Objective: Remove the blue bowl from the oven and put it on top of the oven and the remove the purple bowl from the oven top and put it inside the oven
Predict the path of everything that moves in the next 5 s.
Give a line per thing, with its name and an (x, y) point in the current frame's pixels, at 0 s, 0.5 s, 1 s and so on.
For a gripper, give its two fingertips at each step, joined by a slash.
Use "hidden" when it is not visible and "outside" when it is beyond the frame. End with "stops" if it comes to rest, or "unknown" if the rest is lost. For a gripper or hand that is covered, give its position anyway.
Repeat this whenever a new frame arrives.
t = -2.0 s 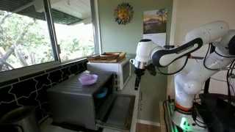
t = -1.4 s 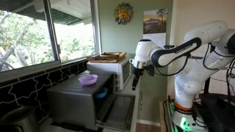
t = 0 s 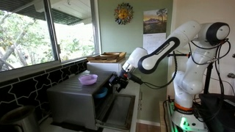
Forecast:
blue bowl: (100, 93) (100, 93) (100, 93) (100, 93) (100, 93) (101, 92) (103, 91) (105, 89) (107, 89) (111, 90) (121, 86)
gripper: (117, 92)/(109, 89) (117, 92)/(108, 89) (115, 92)/(107, 88) (114, 93)/(106, 88) (114, 94)/(106, 89) (112, 95)/(105, 91) (109, 93)/(106, 92) (109, 92)/(107, 91) (110, 90)/(110, 90) (115, 91)/(115, 91) (126, 86)/(126, 86)

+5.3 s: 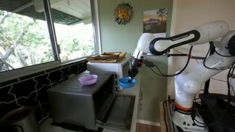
blue bowl: (127, 82) (125, 78) (118, 70) (110, 69) (104, 71) (102, 74) stops
purple bowl: (88, 80) (88, 80) (88, 80) (88, 80) (88, 80) (88, 80) (88, 80) (88, 80) (88, 80) (87, 80) (96, 82)
gripper: (129, 82)/(129, 82) (128, 79)/(128, 79) (121, 69)/(121, 69) (113, 70)/(112, 70) (109, 71)/(109, 71) (109, 72)/(105, 72) (109, 64)/(100, 62) (106, 68)/(96, 66) (103, 76)/(93, 74) (98, 78)/(94, 78) (96, 76)/(95, 76)

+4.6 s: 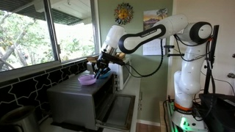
purple bowl: (87, 80) (99, 82) (110, 85) (116, 87) (115, 89) (112, 90) (108, 90) (104, 89) (102, 90) stops
gripper: (97, 78)/(95, 78) (96, 75)/(95, 75) (110, 75)/(110, 75) (125, 86)/(125, 86) (126, 90)/(125, 90) (120, 88)/(119, 88) (115, 88)/(114, 88) (111, 89)/(111, 89) (109, 90)/(109, 90) (111, 92)/(108, 90) (116, 90)/(107, 87)

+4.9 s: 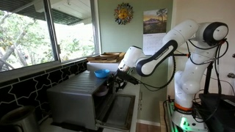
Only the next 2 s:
gripper: (115, 91)/(108, 88) (117, 88)/(107, 84) (117, 79)/(110, 76) (128, 69)/(124, 68) (131, 61)/(129, 61)

